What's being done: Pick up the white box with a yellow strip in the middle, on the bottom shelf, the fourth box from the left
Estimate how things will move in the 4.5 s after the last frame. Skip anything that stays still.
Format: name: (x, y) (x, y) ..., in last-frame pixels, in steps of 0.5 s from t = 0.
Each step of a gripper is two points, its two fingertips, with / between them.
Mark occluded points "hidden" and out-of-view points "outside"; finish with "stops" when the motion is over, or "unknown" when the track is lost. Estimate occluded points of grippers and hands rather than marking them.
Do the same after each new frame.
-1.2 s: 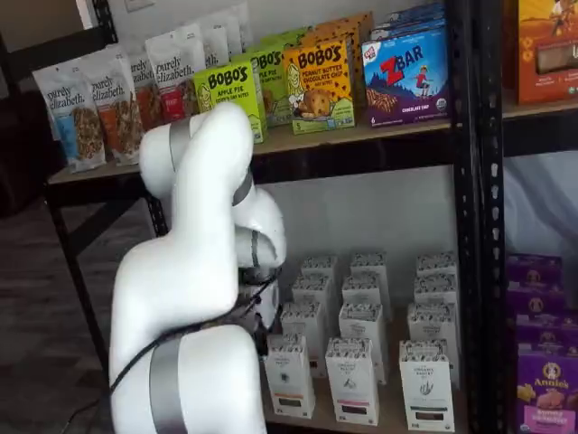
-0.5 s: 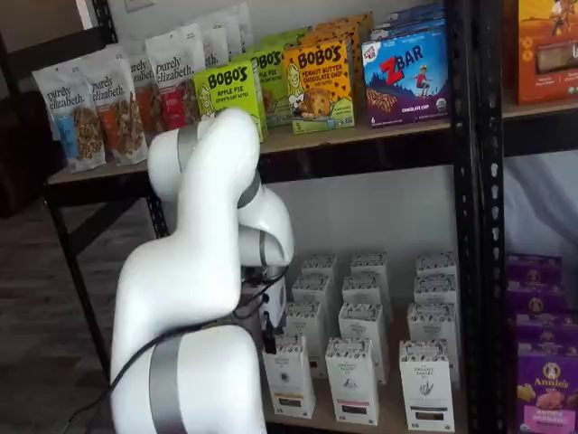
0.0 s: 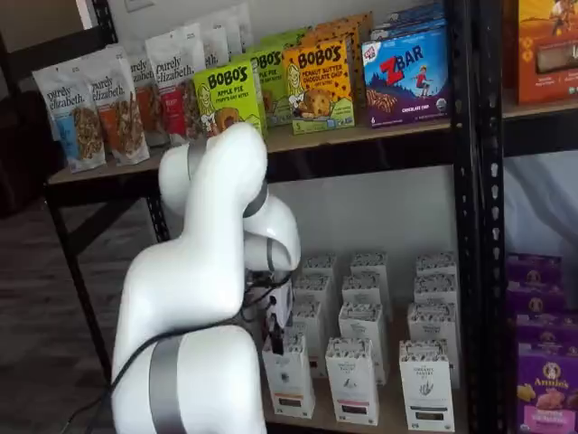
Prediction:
white box with yellow strip: (290, 376) (290, 376) (290, 376) (290, 376) (290, 376) (290, 376) (289, 377) (287, 378) (281, 385) (275, 387)
gripper: (279, 343)/(287, 318) (284, 346)/(292, 322) (285, 351)/(293, 327) (285, 358)/(292, 334) (285, 358)/(291, 338) (285, 357)/(291, 337) (285, 355)/(290, 340) (283, 356)/(288, 341) (275, 363)/(280, 347) (269, 363)/(275, 346)

